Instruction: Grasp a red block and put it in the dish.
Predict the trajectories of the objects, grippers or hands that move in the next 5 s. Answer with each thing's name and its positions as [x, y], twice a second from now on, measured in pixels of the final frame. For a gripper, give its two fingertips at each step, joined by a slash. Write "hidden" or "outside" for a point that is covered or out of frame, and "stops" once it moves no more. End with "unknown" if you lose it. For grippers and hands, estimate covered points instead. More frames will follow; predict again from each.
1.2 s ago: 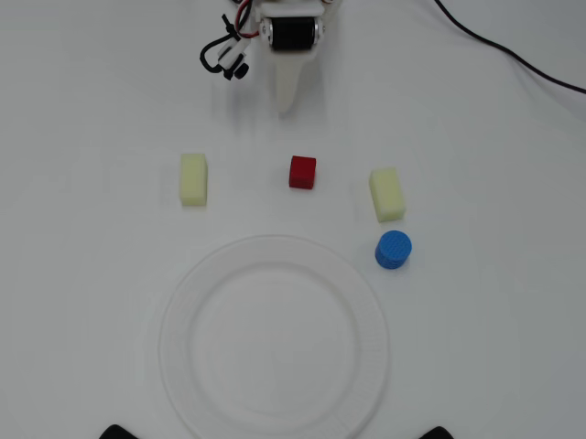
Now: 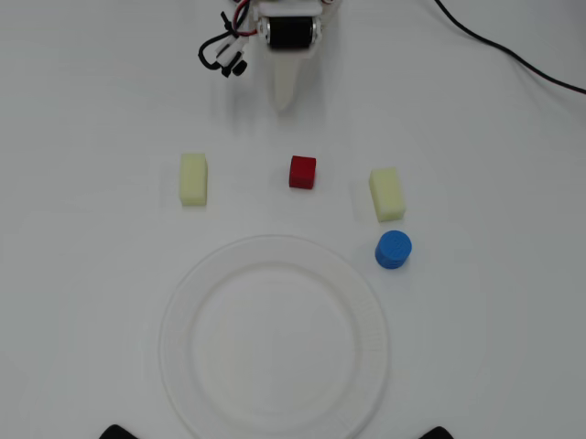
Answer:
red block: [302, 172] [302, 172] [302, 172] [302, 166] [303, 163] [300, 211] [294, 274] [292, 270] [292, 284] stops
white robot gripper: [281, 111]/[279, 109] [304, 139]/[294, 113] [311, 186]/[301, 139] [308, 187]/[301, 155] [311, 175]/[301, 156] [309, 224]/[297, 203] [304, 289]/[292, 264] [304, 285]/[292, 254] [327, 232]/[301, 180] [339, 124]/[305, 76] [313, 117]/[291, 82]

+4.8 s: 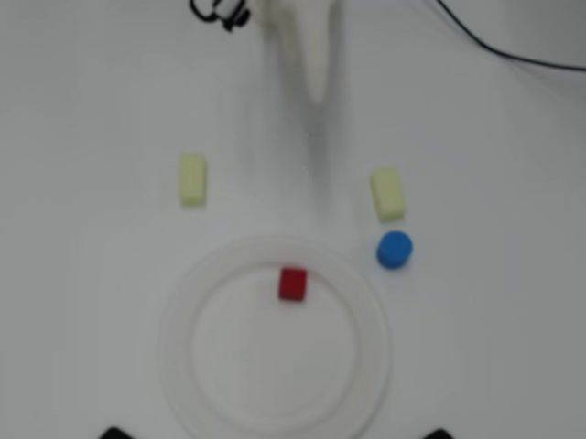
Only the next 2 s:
white robot gripper: [318, 103]/[293, 66] [306, 130]/[288, 101] [296, 128]/[288, 113] [291, 114]/[289, 112] [291, 114]/[289, 112]

